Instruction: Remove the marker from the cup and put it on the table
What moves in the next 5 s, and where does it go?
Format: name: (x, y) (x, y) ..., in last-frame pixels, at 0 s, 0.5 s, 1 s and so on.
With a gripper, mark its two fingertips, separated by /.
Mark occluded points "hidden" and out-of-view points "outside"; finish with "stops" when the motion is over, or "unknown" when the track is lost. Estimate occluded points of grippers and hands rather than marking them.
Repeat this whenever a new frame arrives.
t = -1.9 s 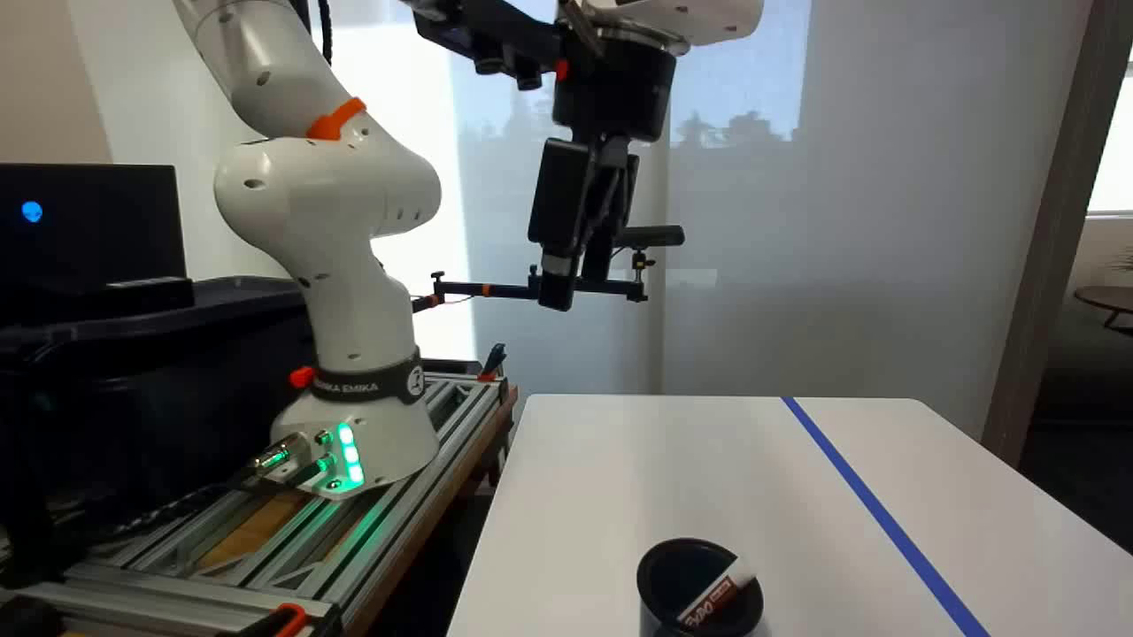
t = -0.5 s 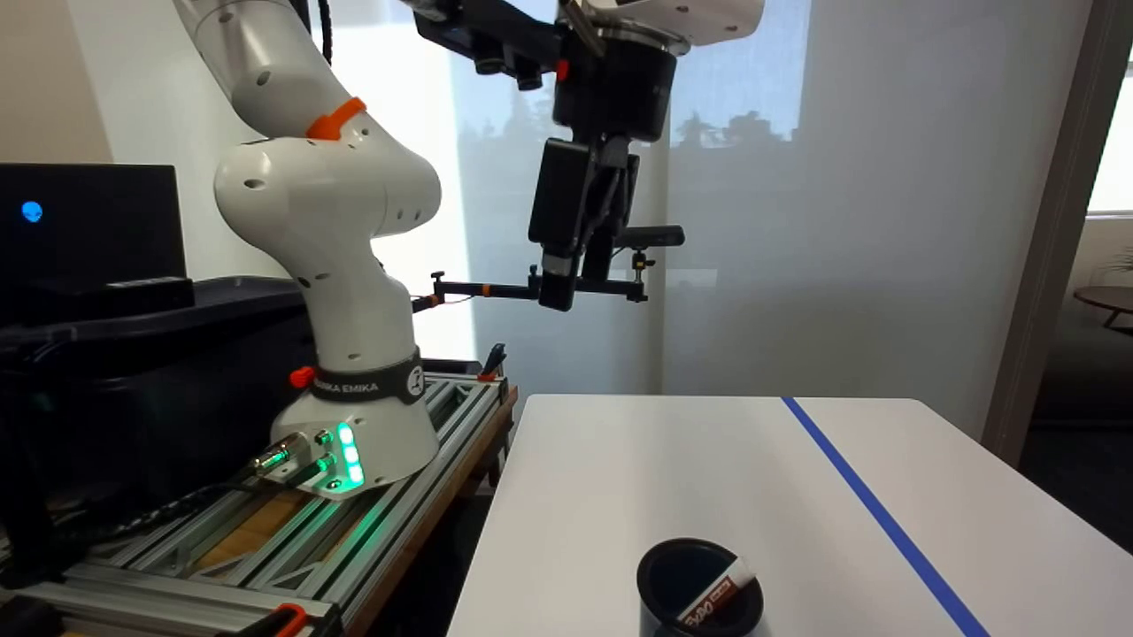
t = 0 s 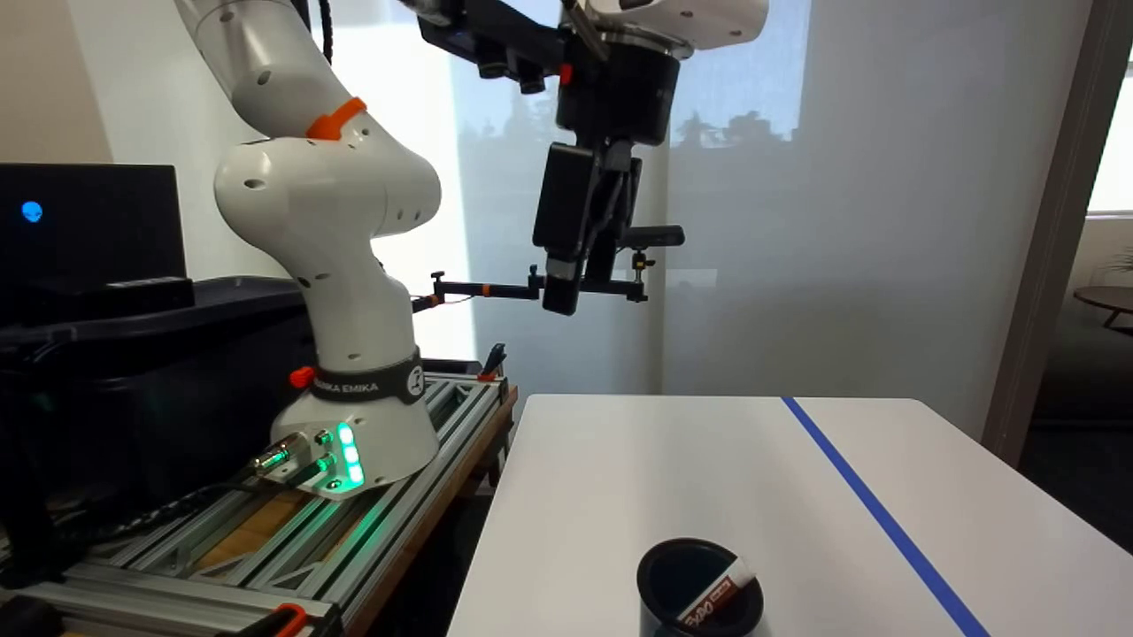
gripper: (557, 312)/(592, 287) (661, 379)/(657, 342) (679, 450)/(658, 398) (702, 480)/(675, 424) (711, 512)/(677, 451) (720, 541)/(676, 475) (714, 562)/(686, 516) (705, 582)/(694, 560) (710, 594)/(696, 569) (715, 604)/(691, 564) (715, 613)/(693, 579)

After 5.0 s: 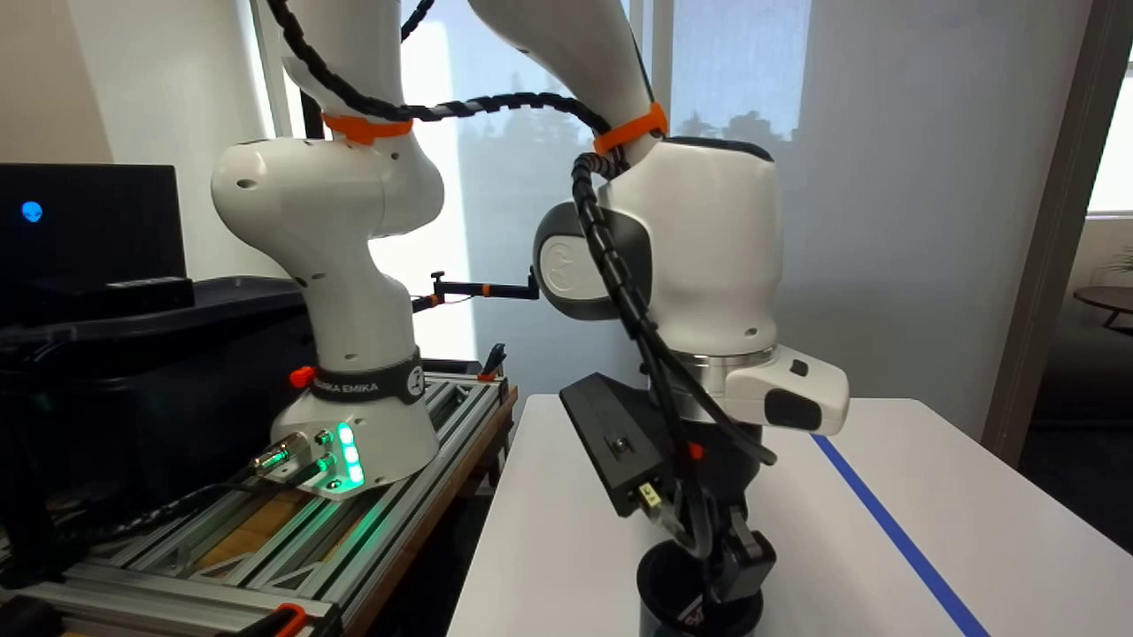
orange-capped Expo marker: (705, 603) (705, 603) (705, 603) (705, 603) (686, 620) (682, 585) (667, 488) (676, 459) (693, 498) (704, 540) (720, 549)
dark blue cup: (699, 609) (699, 609) (699, 609) (701, 609) (681, 618) (675, 624) stops
gripper: (715, 613)/(693, 579) (722, 607)/(697, 573) (714, 607)/(694, 579) (713, 613)/(700, 595) (705, 625)/(692, 607) (709, 571)/(697, 555) (694, 477)/(683, 466) (700, 444)/(690, 435) (715, 488)/(706, 477) (726, 537)/(717, 526) (743, 551)/(733, 540)

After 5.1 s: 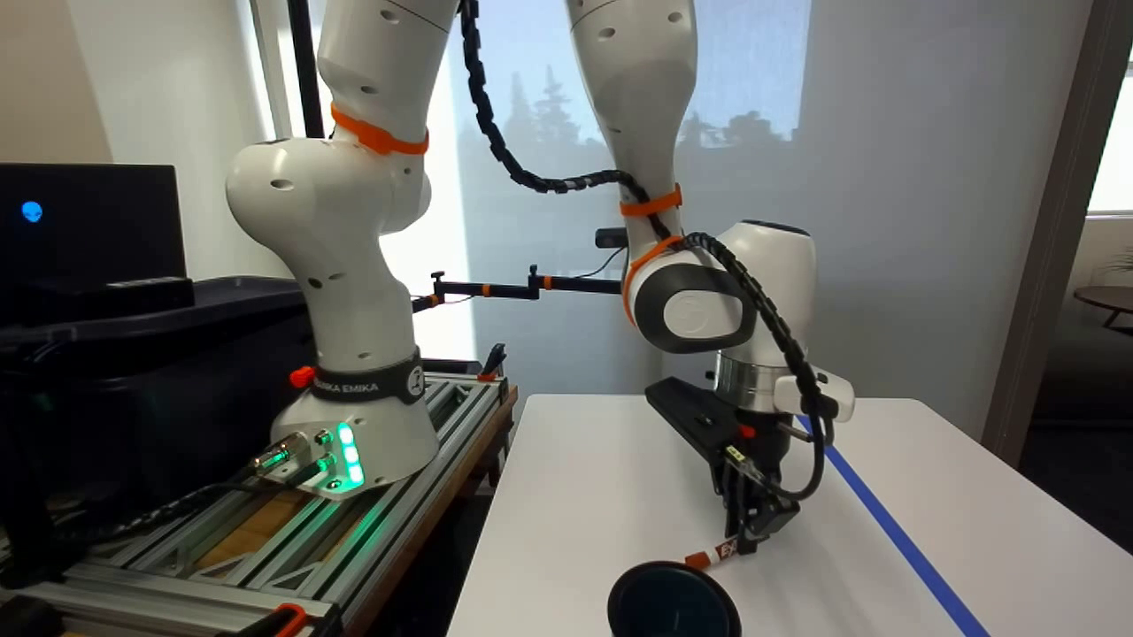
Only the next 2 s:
gripper: (745, 550)/(735, 539) (758, 550)/(724, 516) (734, 520)/(694, 475) (715, 466)/(690, 426) (710, 454)/(691, 416)

